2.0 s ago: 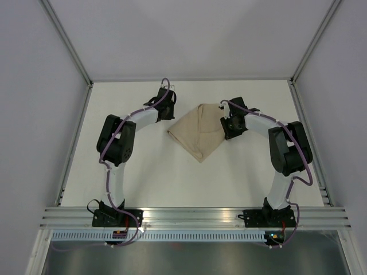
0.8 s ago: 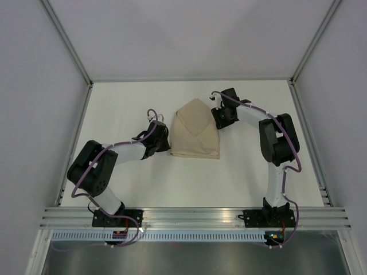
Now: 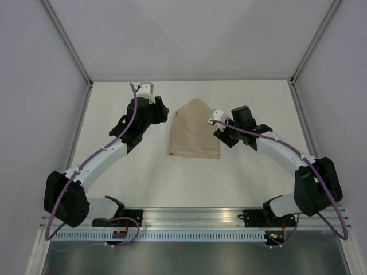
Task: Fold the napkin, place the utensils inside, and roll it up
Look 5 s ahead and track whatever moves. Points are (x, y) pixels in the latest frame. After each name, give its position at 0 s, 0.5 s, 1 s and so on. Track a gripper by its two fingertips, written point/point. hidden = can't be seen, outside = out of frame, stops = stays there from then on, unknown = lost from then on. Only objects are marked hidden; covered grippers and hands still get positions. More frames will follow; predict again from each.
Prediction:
beige cloth napkin: (195, 131) (195, 131) (195, 131) (195, 131) (195, 131) (195, 131) (195, 131) (194, 132) (200, 141) stops
robot's left gripper: (159, 110)/(168, 109) (157, 101)/(167, 101) (159, 101)/(168, 101) (159, 101)/(169, 102) (162, 104)/(172, 105) (163, 106)/(174, 107) (162, 114)/(168, 115) (166, 128)/(166, 128) (185, 147)/(190, 152) (199, 160)/(203, 168) (200, 162)/(203, 170)
robot's right gripper: (223, 140)/(227, 132) (203, 152)/(205, 142) (196, 161)/(197, 151) (196, 159)/(197, 150) (199, 156)/(199, 149) (198, 154)/(198, 153) (198, 154)/(198, 153) (199, 156)/(199, 155) (204, 166)/(204, 165) stops

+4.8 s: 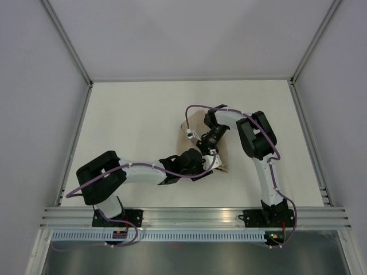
robot's left gripper: (202, 163)/(205, 172) (199, 159)/(203, 168) (203, 164)/(205, 168) (206, 167)/(206, 168) (208, 167)/(208, 168) (208, 167)/(208, 168) (207, 167)/(207, 167) (207, 167)/(207, 167) (207, 168)/(207, 168) (205, 164)/(207, 166) (199, 146)/(201, 147)
robot's right gripper: (206, 167)/(206, 167) (206, 167)/(206, 167) (206, 167)/(206, 167) (207, 167)/(208, 166) (210, 157)/(212, 152) (221, 143)/(226, 137) (222, 152)/(225, 142) (212, 167)/(212, 154) (209, 168)/(209, 158) (208, 165)/(208, 163) (210, 162)/(210, 161)

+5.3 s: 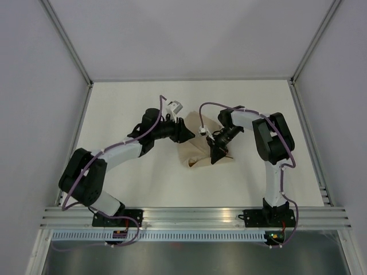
beige cloth napkin: (204, 141) (206, 144) (206, 144) (206, 144) (206, 144) (208, 143) (210, 143) (215, 145) (218, 149) (218, 153) (218, 154)
robot's left gripper: (191, 133)/(195, 136) (195, 141)/(200, 146) (210, 162)/(213, 170) (209, 162)/(211, 170) (211, 163)/(212, 169) (213, 166)/(213, 168) (215, 166)/(215, 167) (220, 168)/(220, 170) (220, 170)/(221, 171) stops
robot's right gripper: (211, 163)/(211, 162) (213, 167)/(213, 166) (214, 167)/(213, 166) (214, 166)/(213, 166) (214, 166)/(213, 166) (215, 166)/(215, 166) (216, 164)/(217, 160) (218, 140)/(222, 135) (238, 124)/(246, 119) (238, 150)/(243, 139) (230, 177)/(231, 166)

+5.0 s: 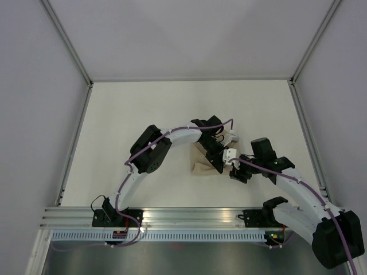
beige cloth napkin: (218, 154) (217, 154) (217, 154) (216, 151) (213, 145) (214, 142) (214, 140) (216, 142) stops
robot's left gripper: (221, 173)/(221, 173) (221, 174)/(221, 174) (221, 174)/(221, 174) (218, 170)/(220, 172) (208, 148)/(212, 149) (183, 126)/(188, 126) (197, 131)/(203, 136) (205, 153)/(208, 163) (210, 156)/(210, 167) (217, 158)/(217, 164) (219, 160)/(219, 162)
robot's right gripper: (230, 177)/(231, 165) (224, 176)/(225, 165) (223, 174)/(223, 169) (221, 172)/(221, 168) (217, 166)/(217, 163) (218, 162)/(218, 159) (219, 160)/(219, 158) (219, 161)/(219, 160) stops

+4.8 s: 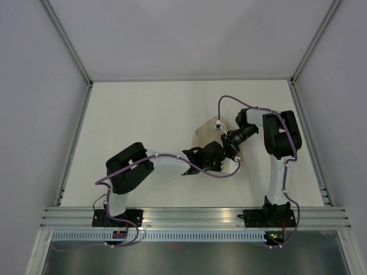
beige cloth napkin: (218, 142) (220, 142) (221, 144) (220, 147) (218, 149) (217, 149) (212, 144) (210, 144) stops
robot's left gripper: (218, 160)/(218, 162) (221, 161)/(221, 162) (222, 161)/(222, 161) (221, 164)/(221, 164) (220, 167)/(220, 167) (220, 167)/(220, 168) (214, 147)/(216, 148) (170, 128)/(175, 127) (194, 138)/(199, 143) (205, 155)/(208, 163) (208, 155)/(210, 164)
robot's right gripper: (221, 162)/(221, 161) (223, 149)/(226, 145) (240, 129)/(245, 125) (228, 162)/(231, 153) (225, 169)/(227, 160) (224, 169)/(224, 167) (217, 164)/(218, 161) (216, 162)/(216, 160) (213, 163)/(213, 162) stops

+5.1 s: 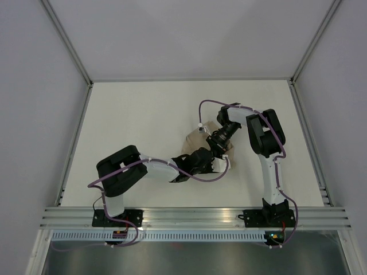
robot's left gripper: (208, 154)/(209, 163) (209, 159)/(209, 163) (210, 160)/(211, 163) (210, 159)/(211, 161) (211, 159)/(212, 160) (213, 161)/(214, 163) (213, 162)/(214, 163) (213, 164)/(214, 165) (213, 164)/(214, 165) (208, 160)/(210, 161) (194, 136)/(198, 139)
robot's right gripper: (213, 164)/(213, 163) (212, 164)/(213, 162) (213, 154)/(216, 150) (229, 128)/(235, 123) (222, 164)/(224, 155) (217, 167)/(218, 158) (216, 164)/(217, 155) (215, 166)/(216, 156) (215, 165)/(215, 160) (215, 162)/(215, 159) (215, 162)/(214, 159)

